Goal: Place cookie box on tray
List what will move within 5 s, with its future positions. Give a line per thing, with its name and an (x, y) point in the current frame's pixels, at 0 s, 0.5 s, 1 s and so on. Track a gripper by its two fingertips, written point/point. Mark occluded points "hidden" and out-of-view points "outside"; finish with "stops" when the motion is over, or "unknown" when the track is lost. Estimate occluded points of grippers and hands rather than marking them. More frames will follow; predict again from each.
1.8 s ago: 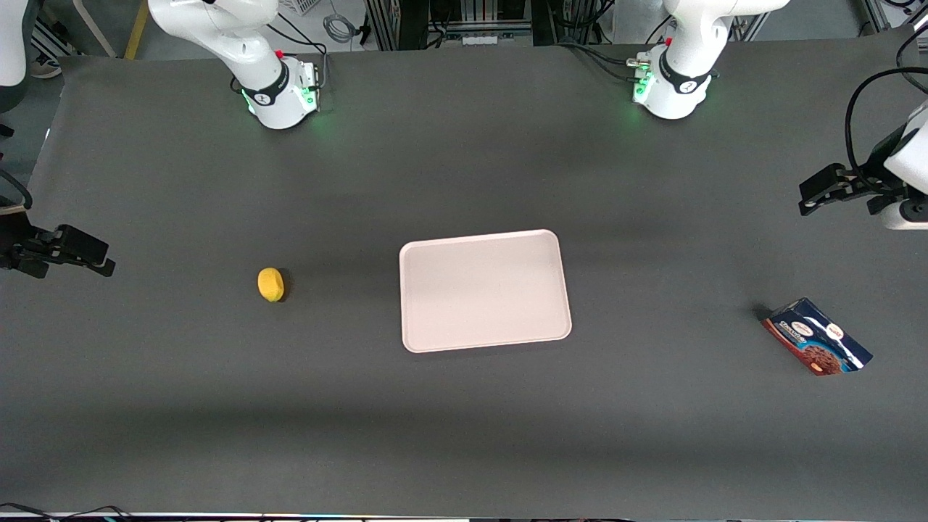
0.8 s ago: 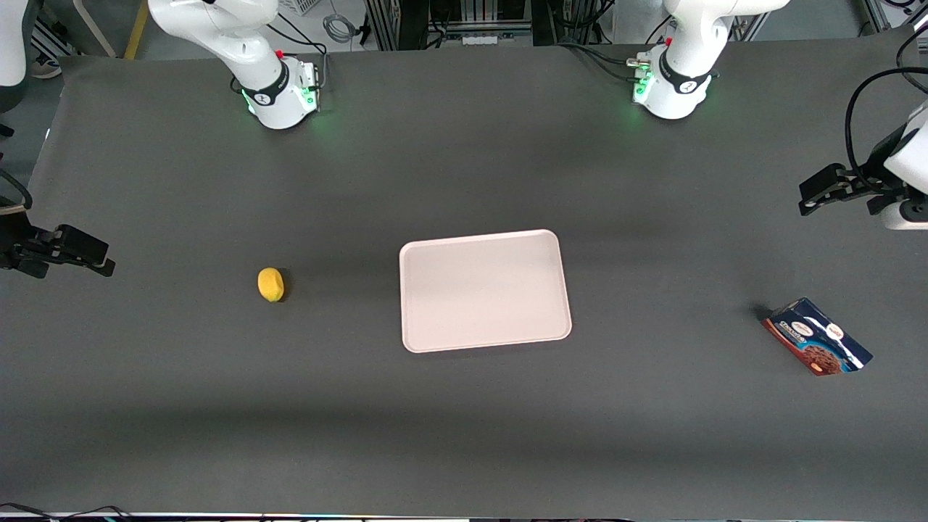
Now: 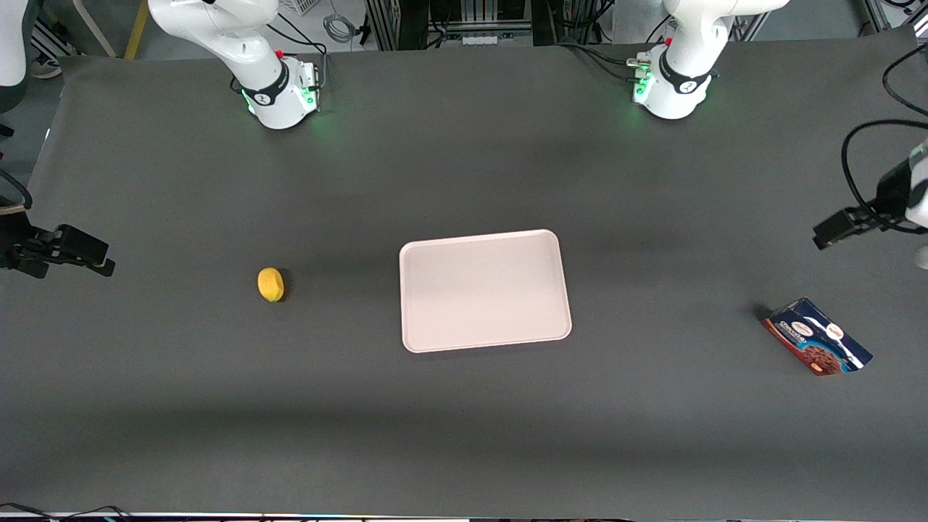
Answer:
blue cookie box: (818, 336) (818, 336) (818, 336) (818, 336) (818, 336) (818, 336) (818, 336) (818, 337) (819, 338) (819, 341) (858, 342)
right gripper: (816, 245)/(815, 231) (845, 285)/(840, 274) (852, 319)/(845, 310) (833, 342)/(828, 332) (819, 349)/(813, 336) (818, 349)/(812, 335) (810, 349)/(812, 330) (808, 348)/(813, 330) (809, 347)/(815, 332) (812, 345)/(816, 334) (853, 348)/(856, 335)

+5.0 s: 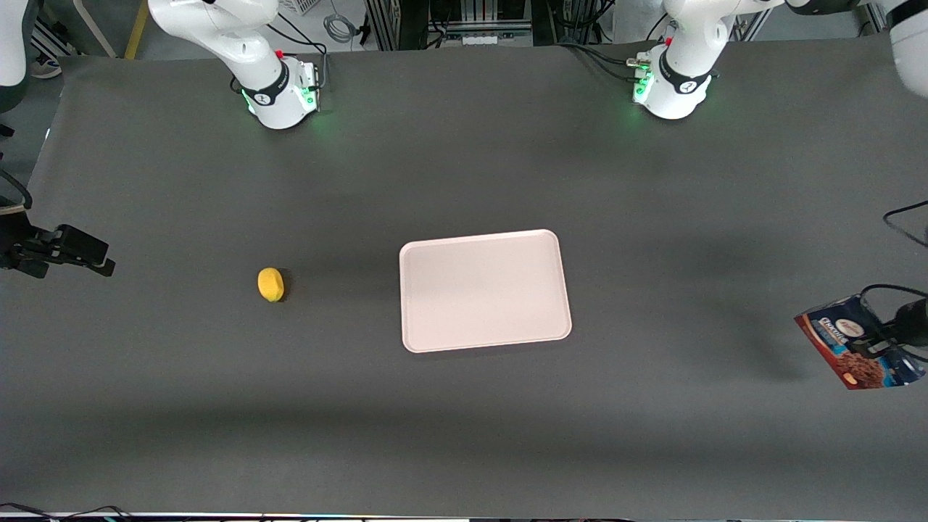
blue cookie box: (858, 342) (902, 299) (829, 288) (680, 267) (570, 254) (535, 266) (527, 272) (532, 275) stops
right gripper: (853, 348)/(856, 335) (905, 306)/(908, 293) (827, 297)/(831, 284) (674, 275)/(683, 264) (562, 260)/(579, 254) (525, 270)/(545, 267) (517, 275)/(537, 272) (521, 278)/(542, 275) (524, 277)/(544, 274) stops

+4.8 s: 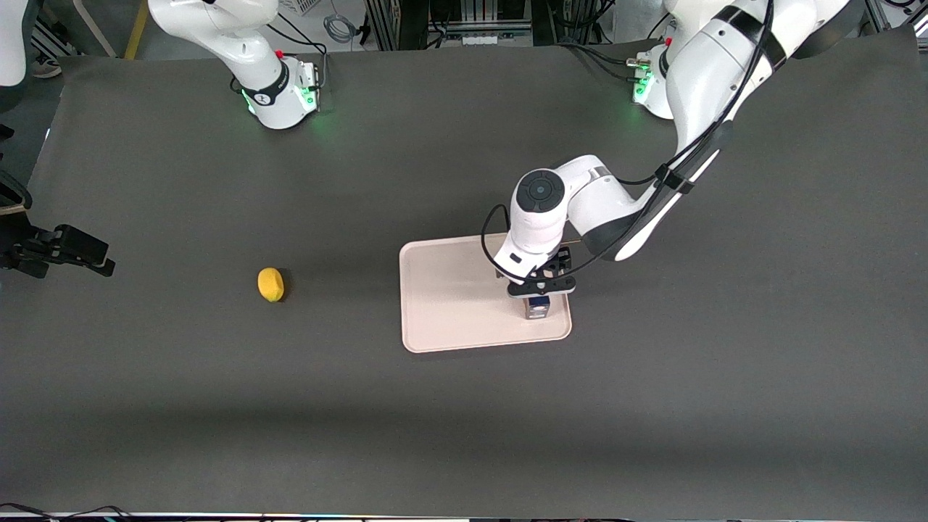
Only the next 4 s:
right gripper: (518, 277)/(550, 274) (518, 276)/(552, 273) (528, 267)/(563, 261) (648, 261)/(656, 240) (760, 252)/(758, 232) (771, 235)/(770, 213) (776, 229)/(773, 207) (774, 229)/(773, 207) (766, 226)/(764, 204)

